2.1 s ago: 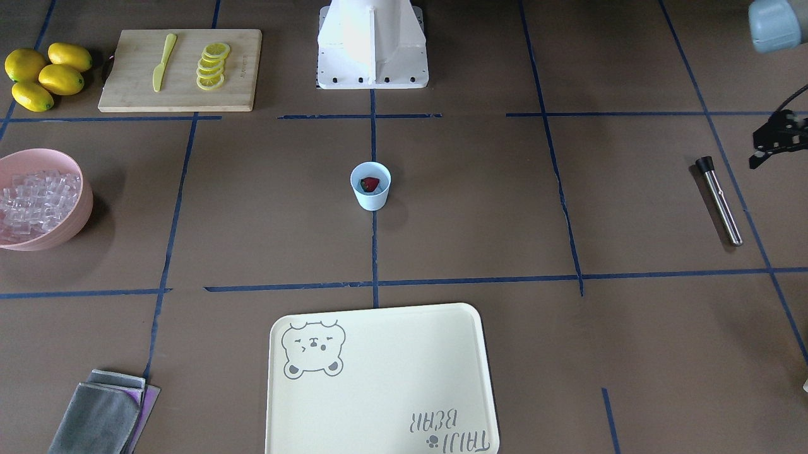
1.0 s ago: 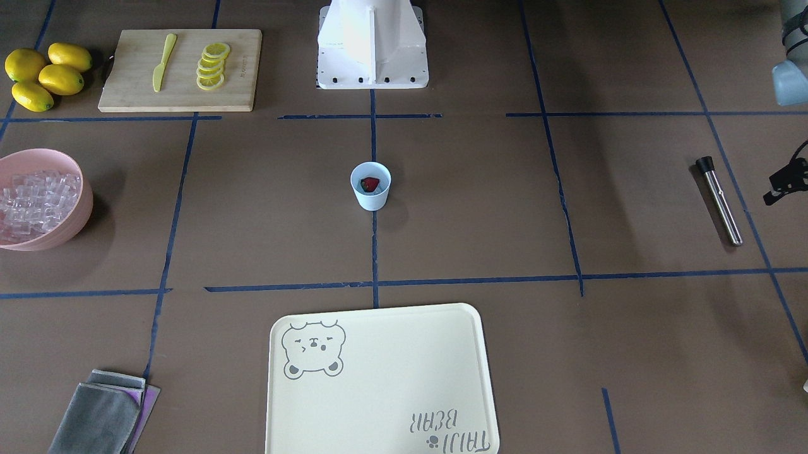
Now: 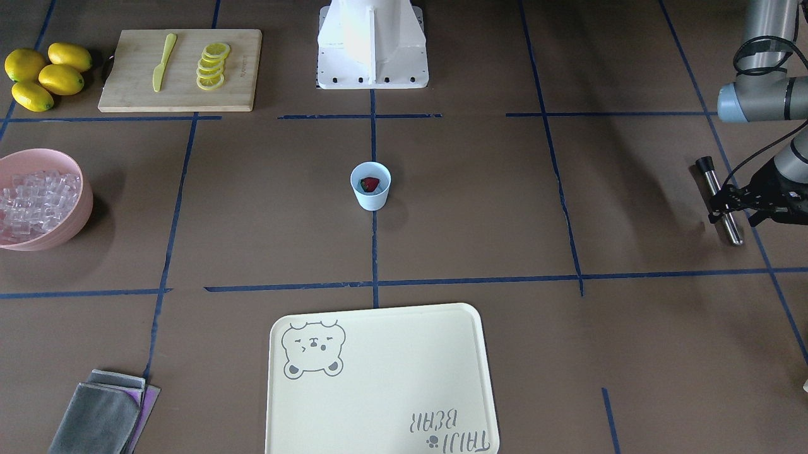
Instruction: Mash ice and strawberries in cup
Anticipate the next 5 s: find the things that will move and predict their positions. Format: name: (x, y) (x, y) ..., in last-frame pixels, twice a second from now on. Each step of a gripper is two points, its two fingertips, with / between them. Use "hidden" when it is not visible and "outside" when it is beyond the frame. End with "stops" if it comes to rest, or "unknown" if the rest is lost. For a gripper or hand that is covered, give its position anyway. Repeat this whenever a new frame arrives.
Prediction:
steel muddler with black tip: (720, 201) (723, 202) (709, 215) (623, 219) (511, 199) (396, 143) (359, 129) (359, 137) stops
robot's left gripper: (750, 223)/(711, 220) (734, 225)/(718, 224) (718, 238)/(704, 234) (645, 268)/(631, 258) (487, 225)/(477, 209) (360, 139)/(353, 125) (343, 104)/(337, 91) (354, 129)/(349, 117) stops

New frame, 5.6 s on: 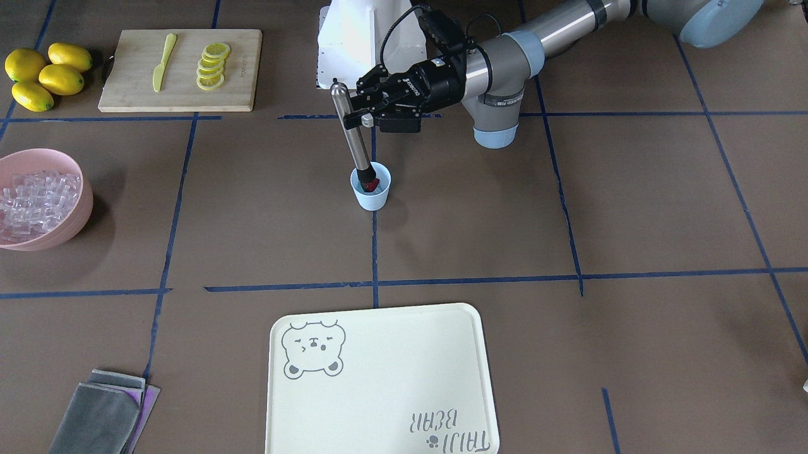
steel muddler with black tip: (355, 137) (366, 147) (399, 165) (488, 197) (620, 212) (708, 202) (747, 175) (732, 184) (716, 192) stops
robot's left gripper: (341, 124)/(334, 113) (329, 134)/(320, 122) (370, 173)/(362, 163) (461, 221)/(451, 211) (606, 243)/(589, 232) (738, 228)/(718, 225) (765, 202)/(747, 202) (765, 215)/(751, 216) (729, 216)/(716, 216) (730, 211)/(696, 209) (776, 201)/(734, 193)

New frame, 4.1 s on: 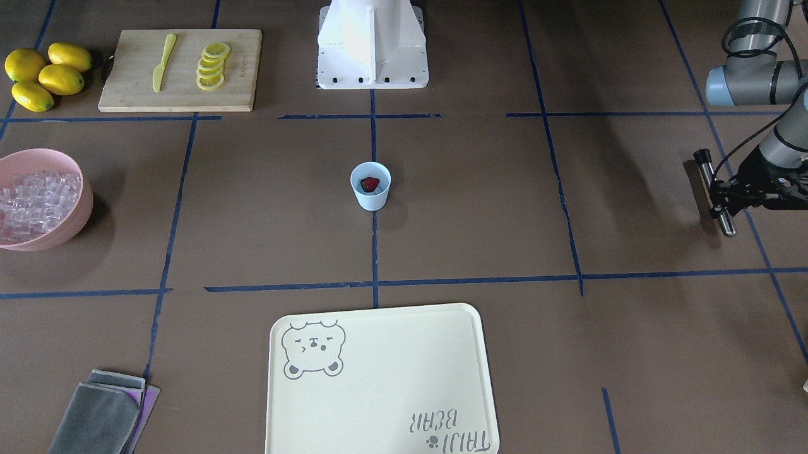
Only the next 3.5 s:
robot's left gripper: (726, 216)/(713, 216) (731, 209)/(694, 207) (788, 199)/(745, 191) outside outside stops

